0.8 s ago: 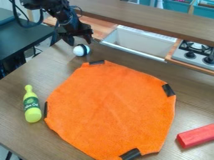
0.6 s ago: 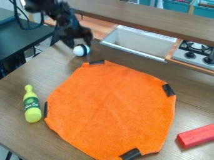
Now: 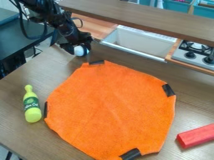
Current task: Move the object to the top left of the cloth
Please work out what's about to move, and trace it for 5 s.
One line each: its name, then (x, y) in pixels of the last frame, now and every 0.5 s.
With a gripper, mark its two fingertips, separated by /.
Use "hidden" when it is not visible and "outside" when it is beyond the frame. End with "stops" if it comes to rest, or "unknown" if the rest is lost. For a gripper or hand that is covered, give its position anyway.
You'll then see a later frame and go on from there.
white egg-shaped toy with black band: (81, 50) (83, 50) (84, 48) (85, 46) (83, 47) (82, 44) (83, 48) (86, 55) (90, 61) (95, 67) (101, 75)
black robot gripper: (73, 54)/(90, 50) (76, 54)/(92, 49) (77, 53)/(92, 48) (79, 51)/(91, 46) (78, 51)/(89, 47) (76, 49)/(87, 43) (76, 53)/(89, 47) (78, 59)/(91, 54) (81, 65)/(95, 61) (85, 69)/(100, 66) (86, 69)/(105, 66)

